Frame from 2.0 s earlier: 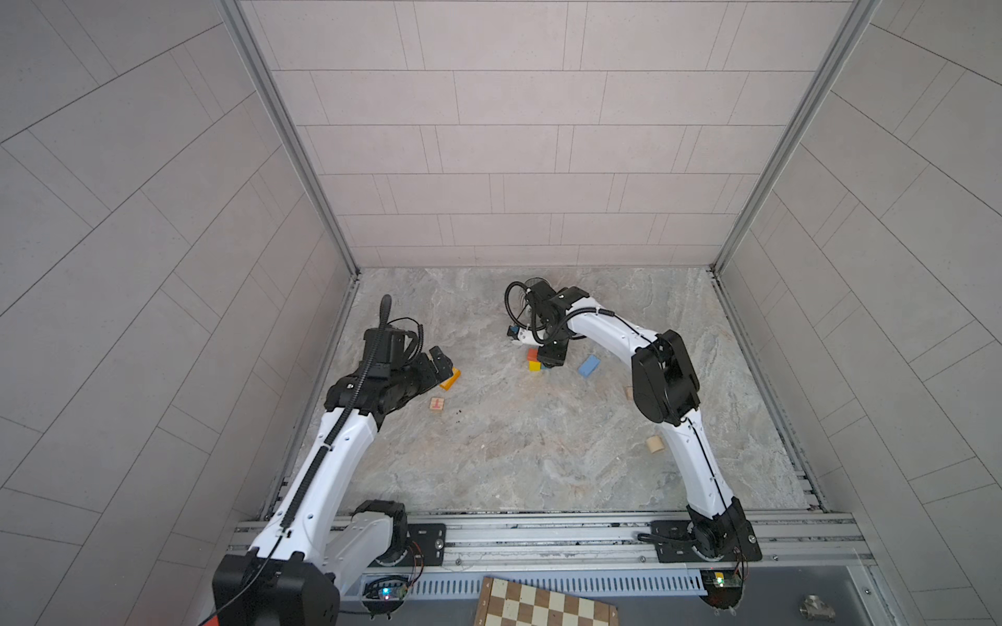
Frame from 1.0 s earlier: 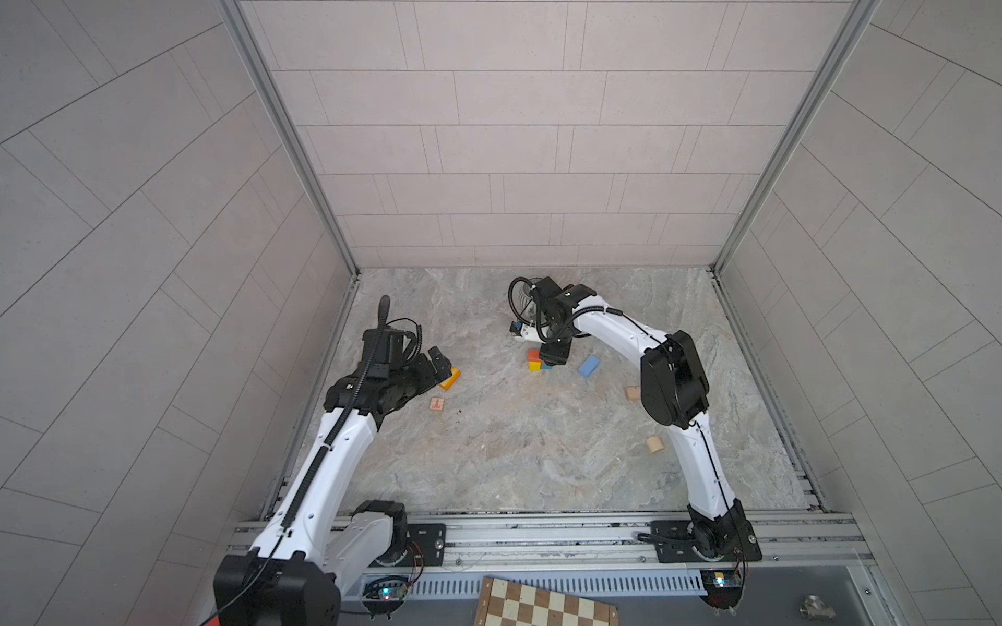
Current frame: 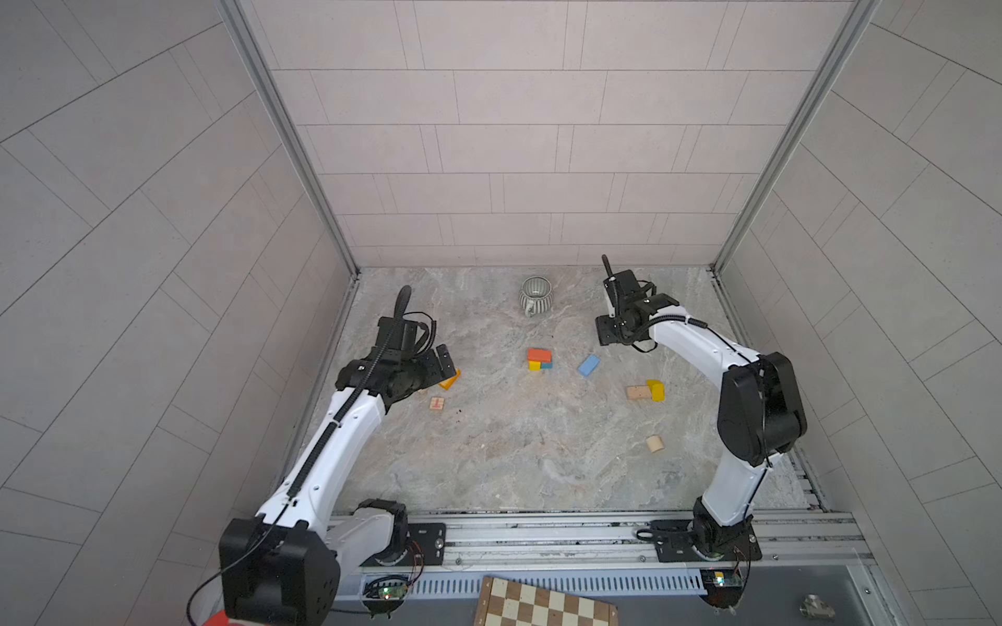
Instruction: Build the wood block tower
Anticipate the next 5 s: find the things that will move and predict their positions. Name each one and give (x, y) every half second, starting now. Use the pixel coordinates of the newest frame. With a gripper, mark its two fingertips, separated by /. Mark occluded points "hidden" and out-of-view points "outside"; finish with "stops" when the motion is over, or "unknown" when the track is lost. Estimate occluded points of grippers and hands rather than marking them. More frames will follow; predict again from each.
light blue rectangular block: (589, 365) (589, 365) (589, 367) (589, 369) (587, 368) (580, 353) (562, 344) (547, 349) stops
right gripper: (601, 346)/(598, 327) (591, 358)/(597, 348) (586, 363)/(596, 358) (583, 368)/(596, 365) (579, 368)/(595, 368) (572, 353)/(588, 353) (554, 346)/(570, 346) (540, 350)/(555, 349) stops

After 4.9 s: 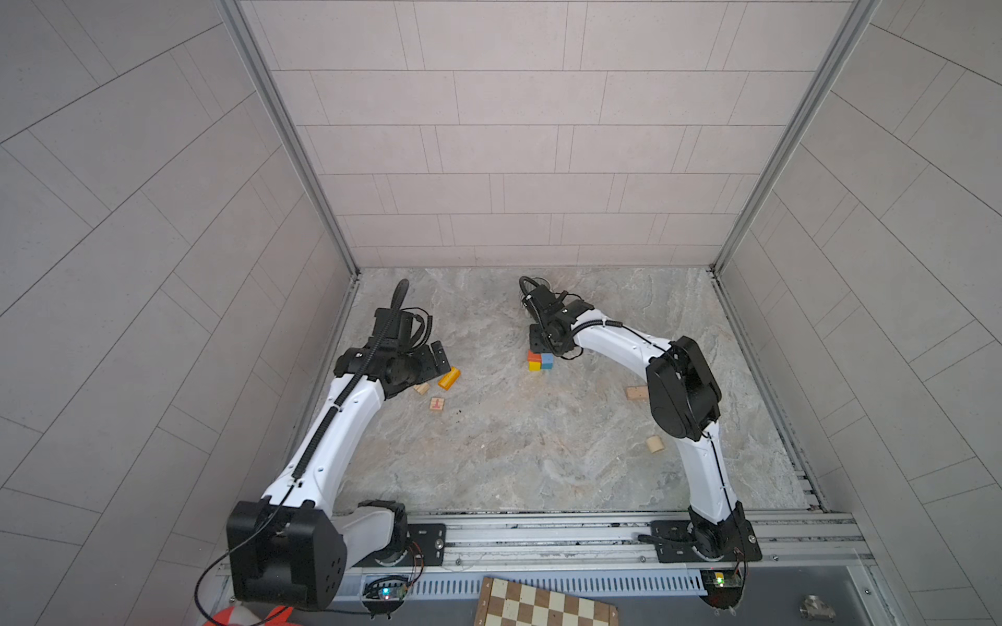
orange cylinder block: (449, 379) (449, 379) (449, 379) (449, 379) (449, 379) (448, 378) (447, 378) (450, 379) (453, 377) (463, 364) (496, 346)
left gripper: (435, 376)/(451, 368) (439, 379)/(456, 372) (443, 376)/(464, 372) (446, 373)/(468, 374) (448, 376)/(472, 379) (445, 376)/(469, 379) (442, 376)/(464, 377) (443, 375)/(462, 377) (445, 372)/(461, 374) (455, 359)/(471, 359) (488, 343)/(504, 342)
right gripper: (539, 352)/(554, 352) (540, 352)/(558, 350) (566, 351)/(564, 338) (574, 357)/(567, 342) stops

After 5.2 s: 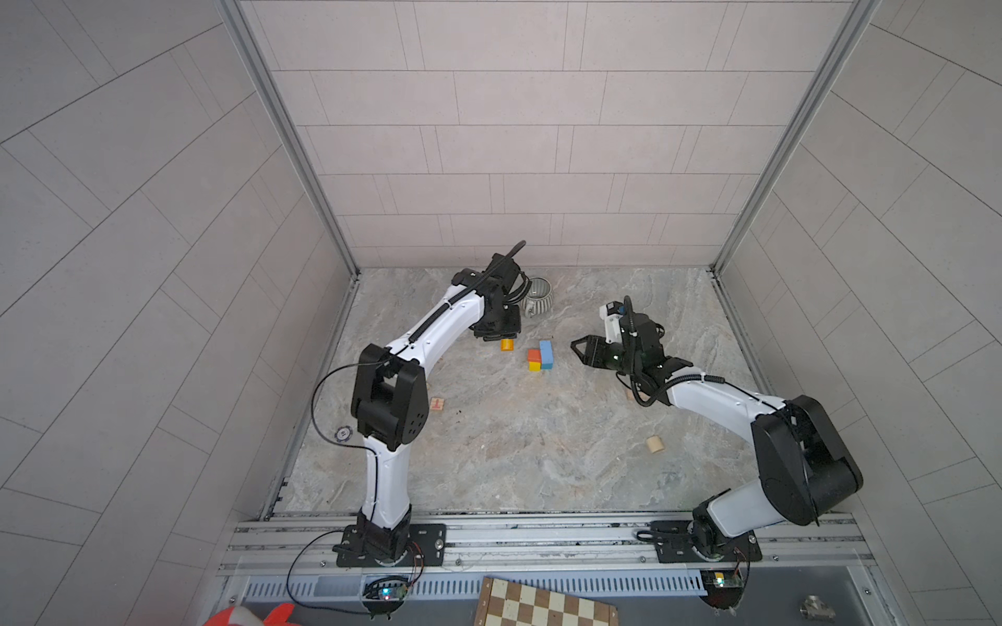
orange cylinder block: (507, 340) (523, 346) (527, 347) stops
left gripper: (499, 338)/(515, 336) (515, 345)/(531, 343) (519, 345)/(535, 344) (522, 345)/(538, 344) (525, 348)/(541, 346) (526, 349)/(542, 347) (525, 349)/(542, 347) (521, 347)/(541, 345) (511, 345)/(532, 342) (496, 349)/(517, 346) (498, 350)/(518, 348)

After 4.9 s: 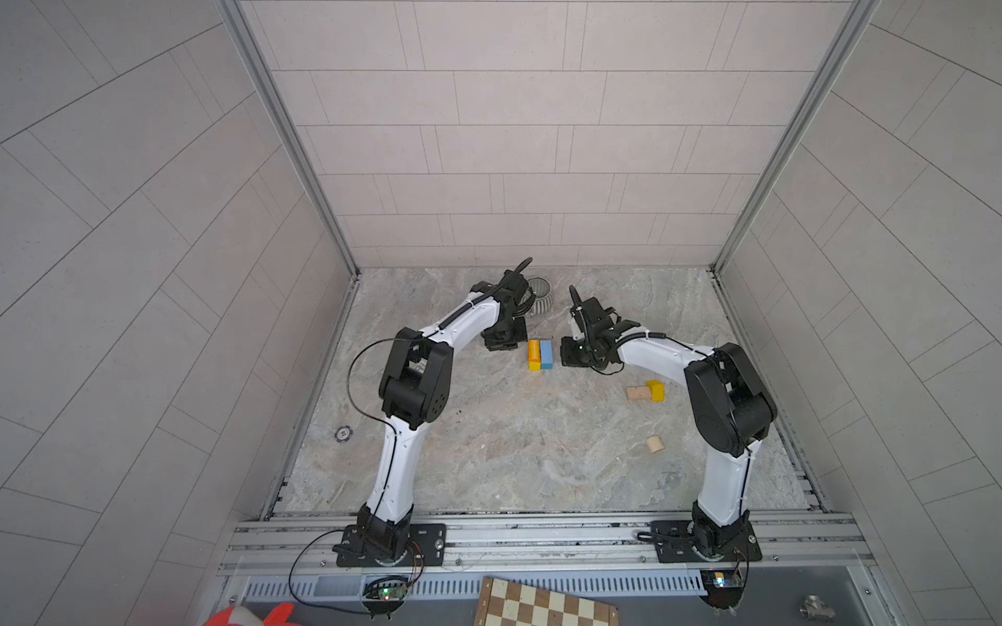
left gripper: (496, 349)/(517, 347) (504, 354)/(524, 351) (509, 355)/(528, 352) (511, 359)/(529, 356) (514, 362)/(531, 358) (515, 363)/(532, 360) (514, 363)/(532, 360) (512, 362)/(529, 358) (501, 365)/(521, 360) (501, 369)/(521, 363) (490, 394)/(509, 388)
right gripper: (564, 365)/(561, 349) (559, 365)/(557, 349) (556, 365)/(556, 349) (554, 365)/(554, 349) (554, 365)/(554, 349) (554, 366)/(553, 351) (553, 368)/(551, 352) (551, 369)/(549, 354) (564, 371)/(561, 355) (612, 385)/(609, 369) (640, 396)/(640, 380)

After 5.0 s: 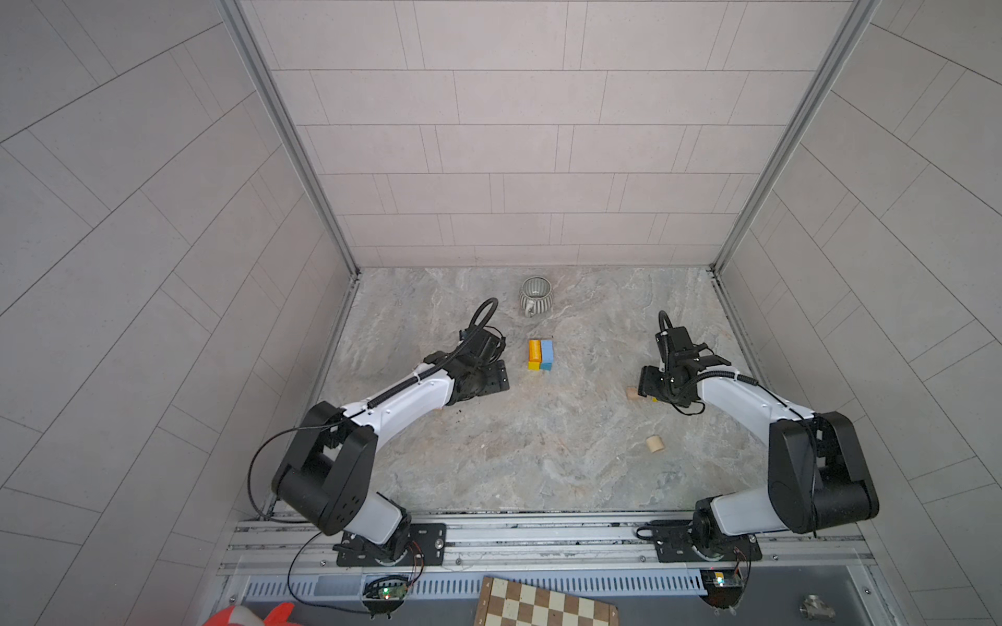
small natural wood block: hidden hidden hidden (437, 357) (437, 357) (437, 357) (448, 350) (469, 339) (506, 334) (525, 338) (532, 343)
left gripper: (490, 394)/(509, 388) (463, 376)/(481, 366) (442, 365)/(463, 353) (430, 362)/(454, 352) (427, 360)/(449, 352) (430, 360)/(445, 353) (441, 353)/(456, 347) (461, 342)/(477, 337) (498, 337)/(514, 334) (518, 340)/(533, 338) (524, 344)/(540, 343)
right gripper: (640, 396)/(640, 380) (615, 380)/(611, 365) (598, 374)/(590, 358) (592, 382)/(580, 360) (587, 382)/(574, 359) (586, 381)/(574, 357) (586, 382)/(575, 359) (589, 382)/(577, 359) stops

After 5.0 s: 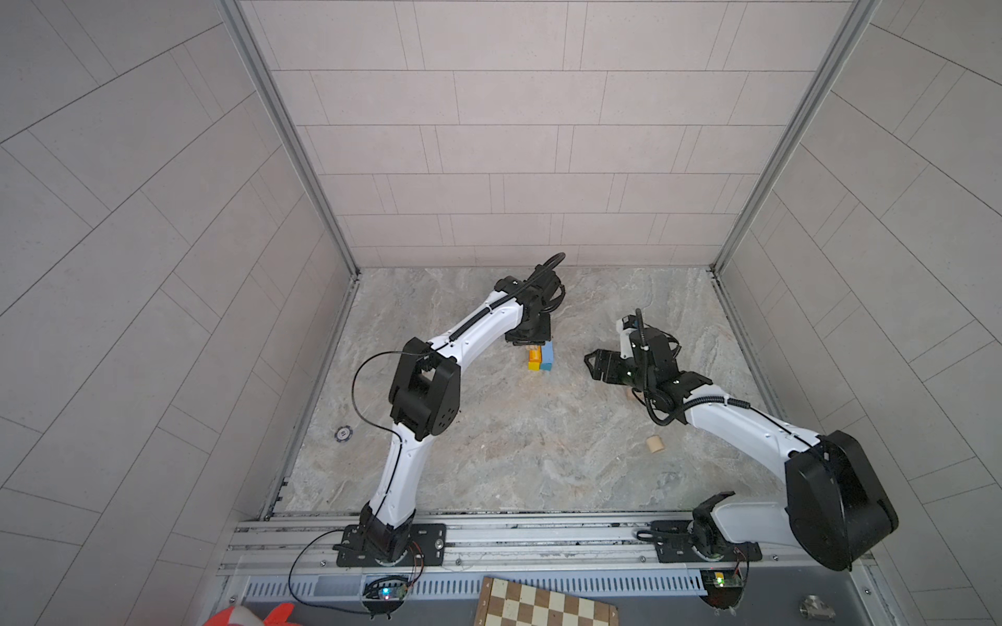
left gripper: (524, 344)/(540, 343) (526, 345)/(542, 343) (526, 346)/(542, 345) (525, 348)/(543, 346) (524, 350)/(545, 347) (511, 347)/(536, 343) (484, 336)/(509, 332) (441, 348)/(459, 340) (414, 369)/(427, 357) (412, 385)/(425, 373) (415, 385)/(426, 374)
right gripper: (595, 379)/(584, 357) (595, 379)/(584, 357) (595, 379)/(584, 357) (595, 379)/(584, 357) (595, 379)/(584, 357) (595, 378)/(584, 356) (593, 376)/(584, 355) (529, 387)/(515, 370) (471, 430)/(455, 418) (450, 429)/(432, 420) (443, 423)/(426, 415)

